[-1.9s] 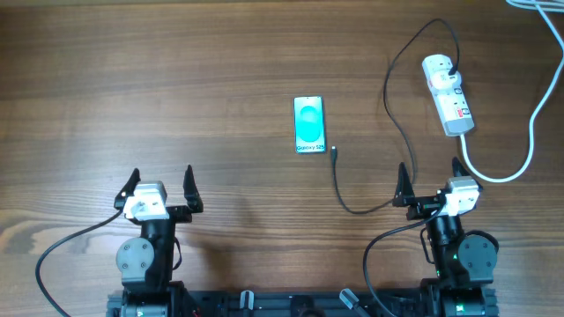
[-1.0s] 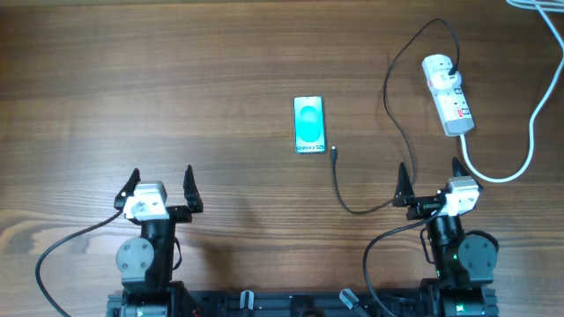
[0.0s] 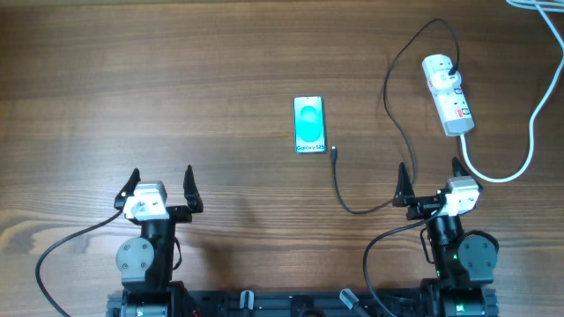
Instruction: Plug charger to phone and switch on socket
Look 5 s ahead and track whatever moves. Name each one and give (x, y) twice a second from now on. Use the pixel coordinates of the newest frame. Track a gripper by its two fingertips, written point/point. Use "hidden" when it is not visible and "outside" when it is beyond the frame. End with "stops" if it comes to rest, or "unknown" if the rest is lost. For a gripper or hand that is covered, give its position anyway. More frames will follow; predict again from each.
robot's left gripper: (140, 170)/(188, 167) (140, 170)/(188, 167) (140, 170)/(188, 167) (140, 170)/(188, 167) (203, 167)/(239, 192) (184, 167)/(222, 215) (187, 113)/(222, 123) (229, 109)/(276, 99) (267, 110)/(315, 108) (266, 109)/(312, 101) (271, 111)/(314, 105)

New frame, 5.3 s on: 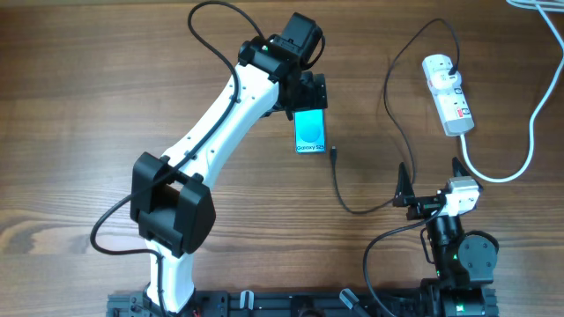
robot's left gripper: (274, 106)/(317, 101) (283, 103)/(327, 99) (283, 112)/(325, 108) (285, 109)/(326, 105) (291, 108)/(332, 105) (293, 121)/(333, 120) (294, 124)/(332, 125) (291, 126)/(329, 127) stops

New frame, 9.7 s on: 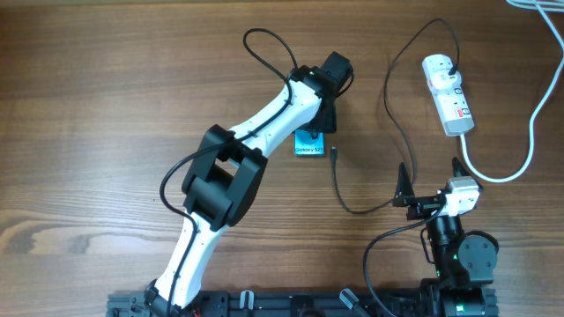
light blue smartphone: (308, 127) (308, 125) (302, 127) (297, 129) (291, 132) (287, 134) stops
robot's left gripper: (296, 125)/(324, 126) (295, 125)/(323, 125) (290, 107)/(320, 104) (301, 104)/(328, 92) (298, 89)/(318, 68) (273, 97)/(305, 79) (258, 95)/(301, 89) (265, 114)/(305, 115) (264, 130)/(303, 134) (266, 134)/(304, 138) (272, 136)/(307, 141)
robot's right gripper: (402, 164)/(451, 159) (402, 164)/(451, 159) (402, 164)/(451, 159) (389, 170)/(417, 158) (396, 172)/(395, 167) (373, 142)/(398, 150) (364, 136)/(393, 151) (401, 131)/(438, 155) (393, 140)/(428, 163) (390, 141)/(426, 164) (386, 142)/(421, 165)

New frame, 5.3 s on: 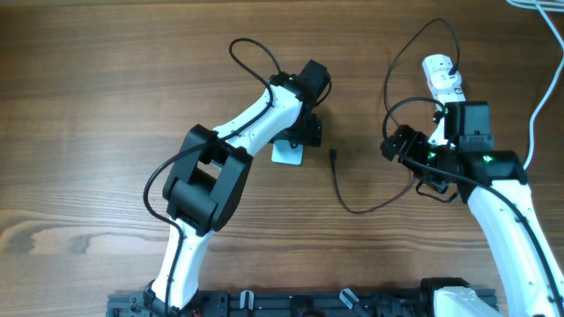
light blue smartphone: (290, 136) (292, 136) (292, 136) (285, 121) (280, 136) (277, 151) stops
robot's left gripper: (276, 138)/(309, 142) (279, 139)/(306, 141) (280, 139)/(306, 141) (274, 130)/(301, 129) (276, 125)/(302, 120) (257, 126)/(297, 118) (255, 140)/(293, 127) (258, 155)/(295, 143) (266, 159)/(300, 148) (263, 161)/(296, 152) (267, 159)/(290, 152)
robot's right gripper: (383, 145)/(418, 169) (377, 151)/(411, 174) (373, 151)/(406, 173) (369, 152)/(402, 173) (357, 153)/(389, 172) (341, 152)/(375, 170) stops

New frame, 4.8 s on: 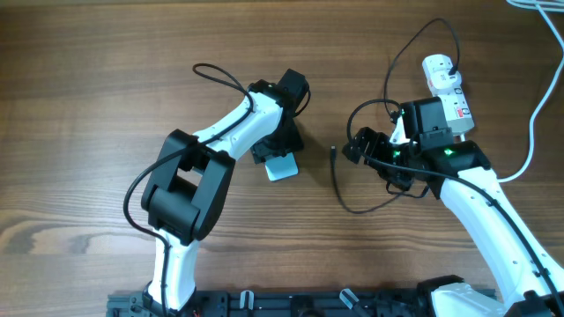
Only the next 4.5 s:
light blue smartphone: (276, 151) (278, 150) (280, 149) (282, 148) (287, 145) (304, 135) (314, 130) (318, 128) (320, 127) (320, 122)
robot's left gripper: (266, 159)/(291, 152) (267, 159)/(290, 152) (268, 158)/(290, 149) (274, 156)/(297, 146) (282, 152)/(303, 137) (300, 146)/(317, 128) (309, 143)/(325, 123) (314, 143)/(328, 122) (316, 143)/(330, 121) (318, 140)/(331, 118)
robot's right gripper: (345, 150)/(379, 170) (345, 151)/(379, 171) (339, 153)/(372, 172) (321, 162)/(357, 178) (317, 161)/(354, 177) (296, 161)/(331, 169) (312, 154)/(341, 162) (314, 143)/(336, 151) (317, 141)/(334, 146) (307, 132)/(343, 145)

